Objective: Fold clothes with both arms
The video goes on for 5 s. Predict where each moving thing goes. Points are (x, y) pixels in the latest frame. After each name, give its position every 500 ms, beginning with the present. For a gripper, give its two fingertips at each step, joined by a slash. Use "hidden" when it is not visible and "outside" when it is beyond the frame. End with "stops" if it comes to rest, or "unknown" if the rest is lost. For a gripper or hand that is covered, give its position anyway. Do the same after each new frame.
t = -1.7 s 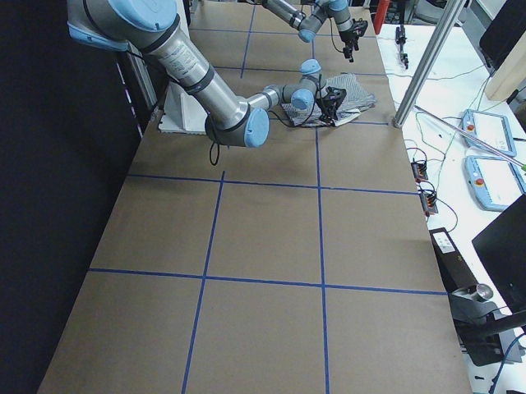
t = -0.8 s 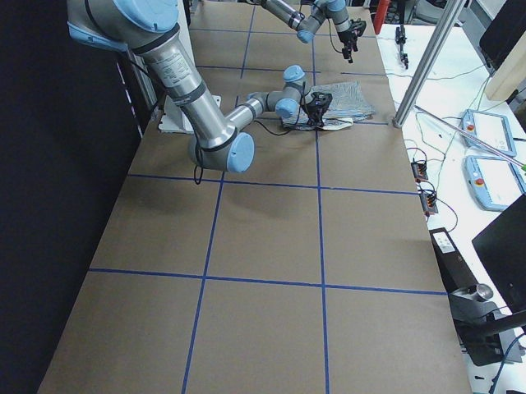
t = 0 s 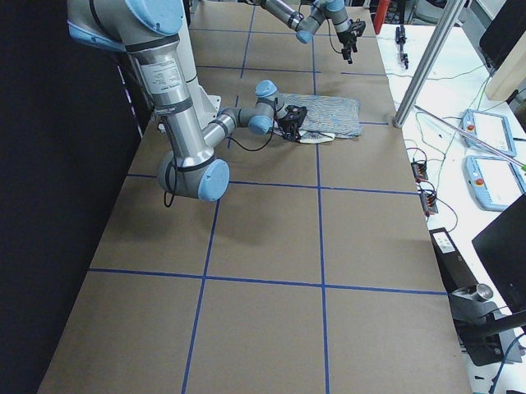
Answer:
robot's right gripper: (299, 139)/(299, 140) (300, 141)/(300, 141) (300, 144)/(300, 146) (293, 128)/(290, 141) (274, 116)/(273, 127) (265, 122)/(267, 126) (266, 122)/(269, 125) (266, 127)/(268, 129) (266, 127)/(267, 128) (264, 125)/(265, 126) (262, 125)/(263, 127)

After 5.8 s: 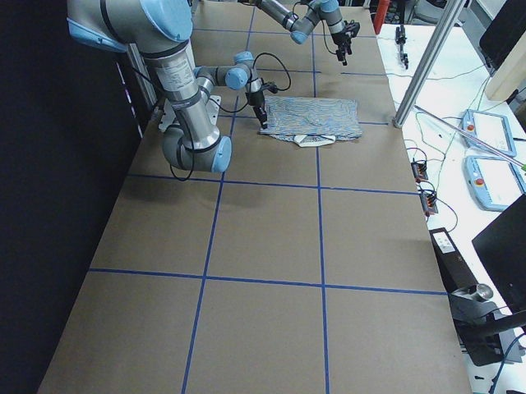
robot's right gripper: (265, 128)/(266, 129) (266, 133)/(266, 133) (261, 140)/(261, 140) (265, 139)/(267, 143) (284, 130)/(287, 137) (285, 135)/(288, 140) (285, 137)/(287, 141) (288, 144)/(290, 147) (287, 145)/(290, 148) (291, 130)/(294, 135) (288, 134)/(291, 138)

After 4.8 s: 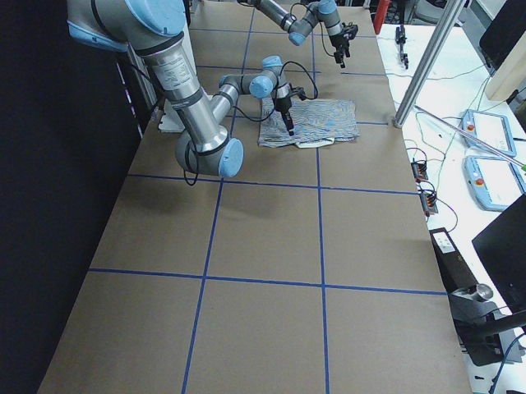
robot's right gripper: (289, 131)/(292, 136) (288, 136)/(291, 140) (293, 142)/(296, 146) (293, 144)/(296, 148) (294, 128)/(296, 132) (289, 132)/(291, 134) (288, 135)/(290, 137) (288, 138)/(290, 140) (291, 139)/(291, 139) (287, 147)/(287, 147) (286, 145)/(290, 149)

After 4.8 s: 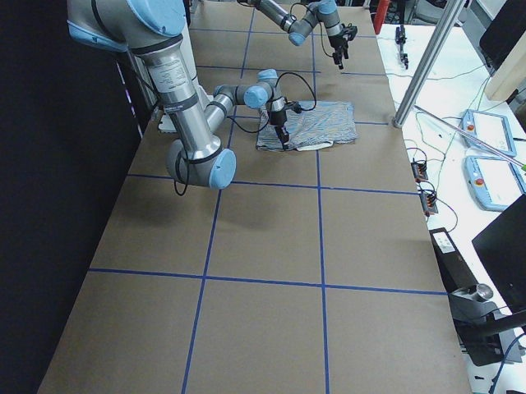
robot's right gripper: (285, 148)/(286, 150) (294, 136)/(300, 143) (309, 130)/(315, 137) (314, 136)/(319, 142) (318, 142)/(324, 147) (329, 151)/(336, 156) (336, 165)/(344, 173) (337, 141)/(342, 150) (331, 138)/(336, 146) (336, 145)/(342, 154) (351, 159)/(358, 168)

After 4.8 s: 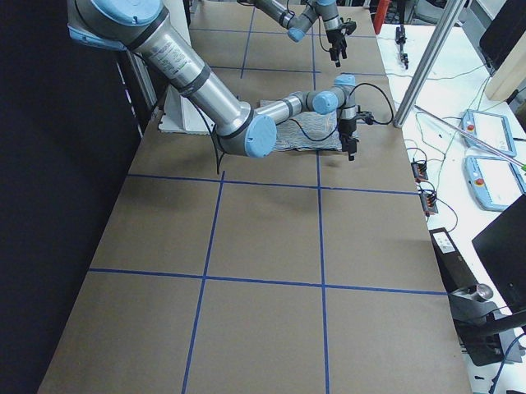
robot's left gripper: (344, 61)/(338, 69) (344, 61)/(338, 69) (327, 66)/(324, 70) (298, 75)/(296, 79) (278, 85)/(280, 88) (274, 92)/(277, 94) (273, 96)/(276, 99) (272, 99)/(275, 102) (266, 102)/(269, 105) (263, 103)/(265, 107) (262, 104)/(265, 107)
robot's right gripper: (344, 153)/(351, 161) (353, 157)/(359, 166) (334, 137)/(337, 151) (301, 116)/(299, 133) (292, 112)/(284, 131) (293, 115)/(283, 133) stops

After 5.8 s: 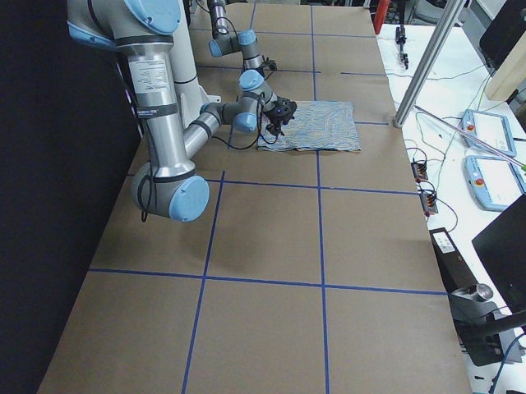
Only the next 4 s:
robot's right gripper: (293, 119)/(283, 135) (287, 121)/(278, 133) (282, 127)/(273, 137) (279, 132)/(270, 141) (276, 134)/(267, 143) (274, 135)/(266, 143) (274, 135)/(266, 143) (273, 135)/(268, 140) (271, 137)/(270, 138)

